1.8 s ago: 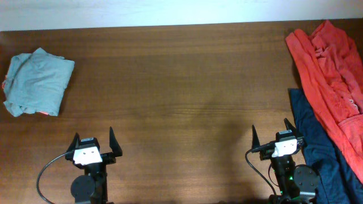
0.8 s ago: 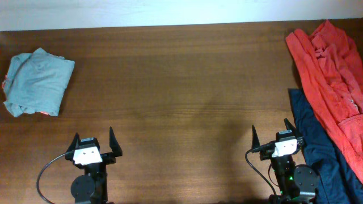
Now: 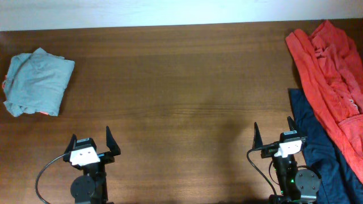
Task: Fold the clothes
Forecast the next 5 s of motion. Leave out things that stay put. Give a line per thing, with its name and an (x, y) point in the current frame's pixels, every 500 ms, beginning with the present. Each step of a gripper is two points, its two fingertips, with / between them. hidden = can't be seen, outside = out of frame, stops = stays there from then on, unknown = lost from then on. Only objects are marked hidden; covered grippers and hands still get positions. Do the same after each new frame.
red soccer T-shirt: (332, 102) (332, 102) (332, 102) (332, 102) (332, 102) (332, 102) (332, 102) (332, 99) (332, 95) (332, 80) (255, 65)
robot's left gripper: (75, 136)/(105, 128) (68, 127)/(100, 119) (70, 80)/(104, 76) (99, 60)/(124, 59) (113, 83)/(135, 80) (115, 84)/(136, 80) (118, 82)/(140, 79) (118, 82)/(140, 79) (118, 82)/(140, 79) (117, 72)/(137, 70) (84, 43)/(106, 39)
robot's right gripper: (256, 123)/(288, 117) (264, 110)/(296, 106) (272, 68)/(306, 65) (273, 59)/(304, 57) (313, 92)/(335, 110) (353, 112)/outside (355, 108)/outside (342, 116)/(354, 131) (347, 126)/(347, 126) outside (249, 11)/(250, 11)

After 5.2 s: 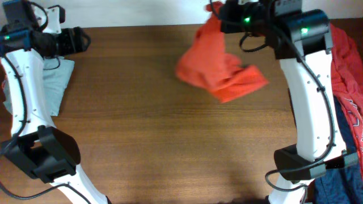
red soccer T-shirt: (216, 63) (194, 72) (227, 76) (242, 79) (242, 79) (242, 79) (242, 79) (242, 79) (226, 69) (195, 56) (164, 44)
robot's left gripper: (68, 47)/(89, 41) (57, 52)/(79, 46) (77, 50)/(97, 47) (138, 52)/(154, 58) (189, 65)/(202, 74) (198, 71)/(211, 78) (199, 77)/(209, 81) (206, 81)/(208, 82) (182, 43)/(182, 43) (151, 18)/(151, 18) outside
robot's right gripper: (218, 11)/(218, 11) (189, 27)/(189, 27) (264, 15)/(285, 18) (289, 24)/(317, 35) (305, 26)/(332, 39) (304, 27)/(331, 40) (304, 27)/(331, 40) (304, 28)/(331, 41) (302, 31)/(329, 44) (279, 36)/(306, 44) (263, 35)/(290, 39)

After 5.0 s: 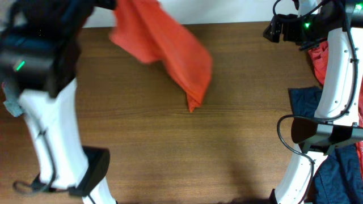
red soccer T-shirt: (164, 44) (102, 85) (135, 79) (149, 83) (154, 84) (154, 84) (154, 84) (154, 84) (154, 84) (155, 84) (163, 83)
robot's left gripper: outside outside outside (219, 4)/(230, 9) outside (47, 21)/(78, 9) (49, 24)/(80, 13) (52, 28)/(82, 17) (53, 30)/(83, 18) (53, 30)/(83, 18) (64, 36)/(94, 27)
robot's right gripper: (263, 35)/(290, 39) (263, 36)/(290, 40) (284, 34)/(310, 42) (321, 38)/(345, 51) (289, 38)/(314, 47) (182, 65)/(204, 60) (140, 85)/(159, 76) (140, 87)/(152, 81) (143, 90)/(151, 86) (171, 78)/(171, 78) (227, 62)/(227, 62)

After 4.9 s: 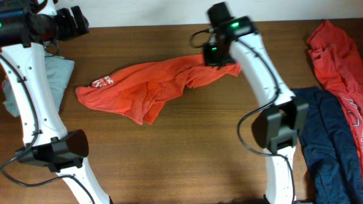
red soccer T-shirt: (156, 83) (191, 81) (198, 82) (198, 82) (198, 82) (198, 82) (198, 82) (197, 80) (194, 76) stops
robot's left gripper: (58, 35)/(88, 24) (83, 39)/(113, 34) (129, 63)/(152, 70) (159, 93)/(178, 102) (173, 112)/(190, 123) (170, 114)/(184, 123) (172, 117)/(179, 121) (179, 86)/(179, 86) (149, 42)/(149, 42) (146, 42)/(146, 42) (140, 47)/(140, 47)
robot's right gripper: (214, 63)/(215, 63) (274, 63)/(278, 64) (268, 60)/(293, 70) (268, 59)/(293, 69) (268, 59)/(293, 68) (268, 58)/(292, 68) (268, 57)/(293, 67) (268, 57)/(293, 67) (265, 57)/(289, 65) (266, 36)/(290, 44) (266, 26)/(290, 32)

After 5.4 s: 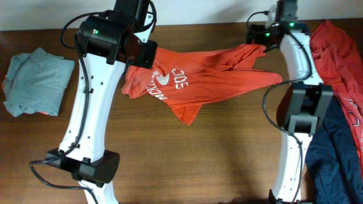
red soccer T-shirt: (193, 76) (193, 76) (193, 76) (193, 76) (193, 76) (192, 79) (200, 85) (201, 86) (201, 86) (201, 85) (200, 83)
robot's left gripper: (141, 55)/(141, 55) (141, 55)/(141, 55) (140, 53)/(140, 53) (140, 53)/(140, 53) (140, 53)/(140, 53) (140, 53)/(141, 53) (140, 53)/(140, 53) (139, 52)/(139, 52) (139, 52)/(139, 52) (138, 52)/(138, 52) (137, 49)/(137, 49)
robot's right gripper: (247, 36)/(270, 40) (243, 34)/(263, 39) (253, 36)/(267, 42) (252, 40)/(265, 46) (254, 53)/(260, 56) (268, 72)/(275, 75) (312, 61)/(320, 65) (294, 44)/(307, 49) (270, 57)/(285, 60) (269, 65)/(282, 68) (277, 65)/(277, 65)

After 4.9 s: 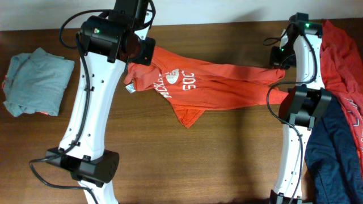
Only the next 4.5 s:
red soccer T-shirt: (200, 85) (199, 73) (209, 61) (194, 65) (186, 62) (183, 36) (182, 9) (181, 26) (179, 50) (179, 53)
robot's left gripper: (137, 51)/(138, 51) (114, 39)/(115, 39) (78, 5)/(78, 5) (24, 3)/(25, 3) outside outside outside (74, 4)/(74, 4) (83, 44)/(83, 44) (94, 52)/(94, 52)
robot's right gripper: (275, 67)/(276, 67) (292, 40)/(292, 40) (338, 3)/(338, 3) outside outside outside outside outside (276, 31)/(276, 31) (279, 31)/(279, 31)

